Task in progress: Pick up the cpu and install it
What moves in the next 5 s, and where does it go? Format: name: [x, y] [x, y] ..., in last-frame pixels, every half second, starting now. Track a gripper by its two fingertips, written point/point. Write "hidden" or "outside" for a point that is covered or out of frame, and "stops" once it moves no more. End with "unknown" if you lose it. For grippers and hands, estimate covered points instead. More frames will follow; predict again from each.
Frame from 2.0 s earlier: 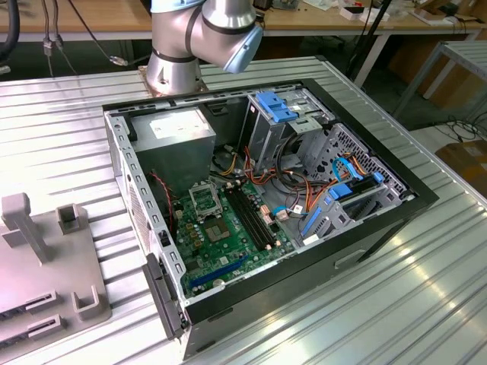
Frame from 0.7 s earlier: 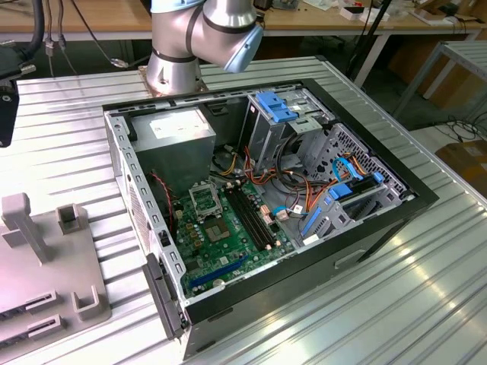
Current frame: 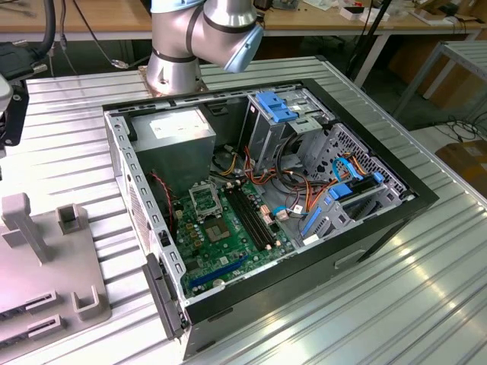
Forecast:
silver square CPU: hidden hidden hidden hidden hidden hidden hidden [0, 173] [2, 172] [9, 171] [18, 169]
gripper: outside outside outside [3, 173]/outside [7, 172]/outside [10, 172]/outside [14, 171]/outside [21, 170]/outside [28, 169]/outside [34, 167]/outside [42, 166]/outside

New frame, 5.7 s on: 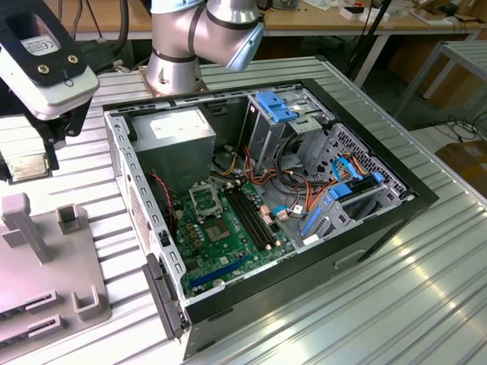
silver square CPU: [30, 167] [36, 167] [42, 166] [48, 165] [54, 164] [61, 163] [69, 161] [77, 160] [86, 159] [94, 157] [102, 156]
gripper: [53, 164]/[10, 171] [61, 162]/[19, 170] [70, 161]/[29, 168] [73, 161]/[32, 168] [75, 161]/[36, 168] [80, 160]/[41, 167] [88, 158]/[50, 166] [96, 157]/[59, 164] [106, 155]/[69, 162] [113, 154]/[77, 160] [120, 152]/[85, 159]

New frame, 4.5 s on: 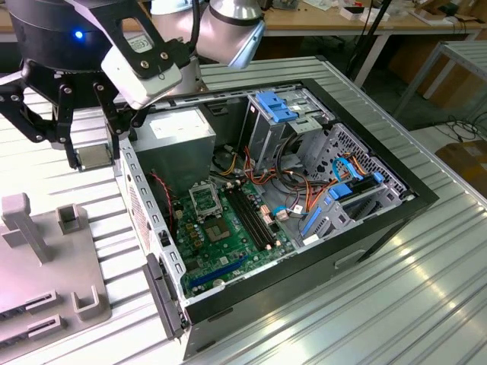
silver square CPU: [94, 157] [102, 156] [111, 154] [119, 153] [125, 151] [137, 149] [145, 147] [152, 146] [159, 145] [167, 143] [176, 142]
gripper: [113, 154]/[77, 160] [120, 152]/[85, 159] [128, 151]/[94, 157] [135, 150]/[101, 156] [142, 148]/[109, 154] [152, 147]/[119, 153] [159, 145]/[128, 151] [166, 144]/[136, 150] [174, 142]/[144, 148] [182, 141]/[153, 146] [191, 139]/[163, 144]

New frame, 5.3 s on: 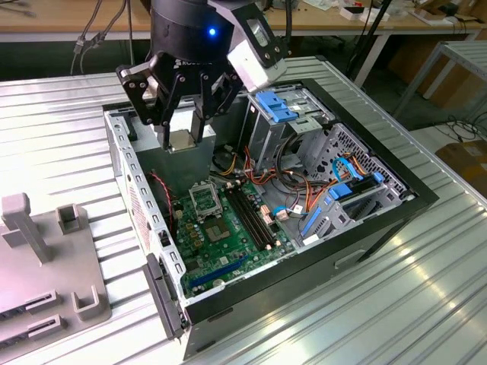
silver square CPU: [181, 141] [182, 140] [183, 140] [184, 140] [187, 139] [190, 138] [195, 138] [199, 137] [203, 136] [206, 136] [208, 135]
gripper: [194, 139]/[166, 144] [195, 138]/[167, 144] [195, 138]/[167, 144] [196, 138]/[168, 143] [199, 138]/[171, 143] [202, 137]/[175, 142] [206, 136]/[179, 141] [210, 136]/[184, 141] [214, 135]/[187, 140] [217, 135]/[190, 139] [219, 134]/[193, 139]

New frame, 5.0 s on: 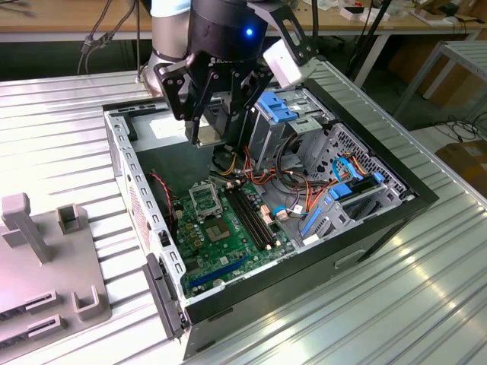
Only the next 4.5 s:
silver square CPU: [208, 135] [211, 136] [214, 138] [214, 138] [214, 138] [215, 138] [216, 144] [219, 151] stops
gripper: [219, 134]/[193, 139] [223, 135]/[197, 140] [225, 136]/[200, 141] [226, 136]/[201, 142] [226, 136]/[201, 142] [226, 137]/[201, 142] [227, 143]/[202, 148] [229, 150]/[204, 156] stops

